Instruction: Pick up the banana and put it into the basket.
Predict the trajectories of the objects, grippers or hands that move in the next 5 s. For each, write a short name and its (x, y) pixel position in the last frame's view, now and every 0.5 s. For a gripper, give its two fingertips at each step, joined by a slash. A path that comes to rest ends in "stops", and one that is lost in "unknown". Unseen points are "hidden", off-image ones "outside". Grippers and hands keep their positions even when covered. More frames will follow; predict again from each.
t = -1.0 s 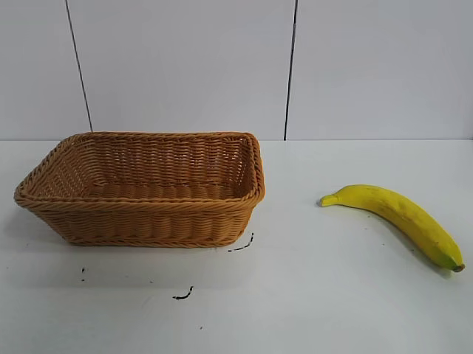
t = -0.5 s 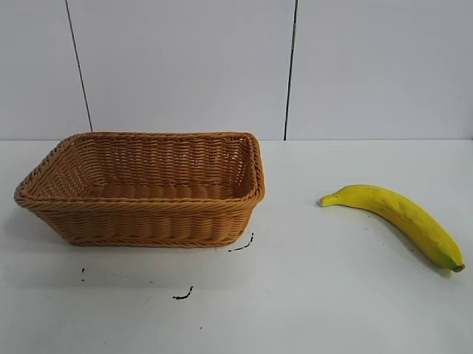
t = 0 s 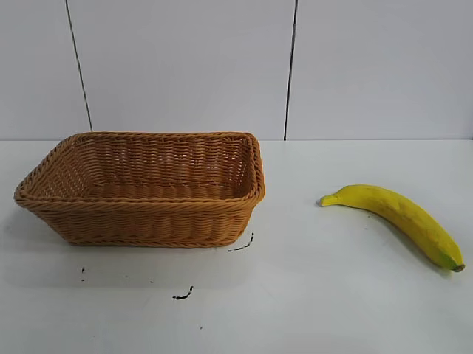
yellow banana: (401, 218) (401, 218) (401, 218) (401, 218) (401, 218) (401, 218) (400, 219) (398, 221) (409, 153) (393, 88) (273, 69)
black robot gripper: outside outside (436, 174)/(472, 159) (414, 200)/(471, 183) (397, 202)/(455, 184) (380, 205)/(439, 188) (381, 227)/(429, 210) (388, 231)/(420, 216) (400, 166)/(432, 151) (382, 103)/(414, 88) (268, 84)/(293, 70)

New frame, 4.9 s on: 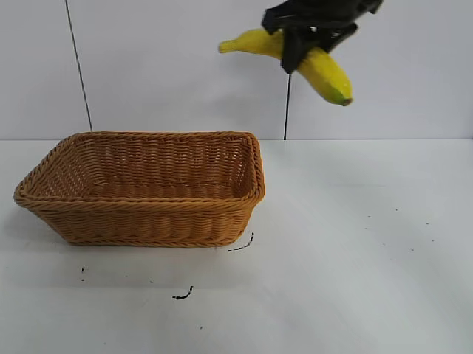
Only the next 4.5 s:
yellow banana: (295, 59) (203, 102) (161, 139) (158, 174) (155, 189) stops
black robot gripper: (289, 74)/(316, 60) (202, 116)/(221, 102) (155, 129)/(182, 112) (139, 119)/(187, 96) (212, 99)/(271, 88) (326, 91)/(389, 92) (400, 107)/(453, 109) outside outside outside

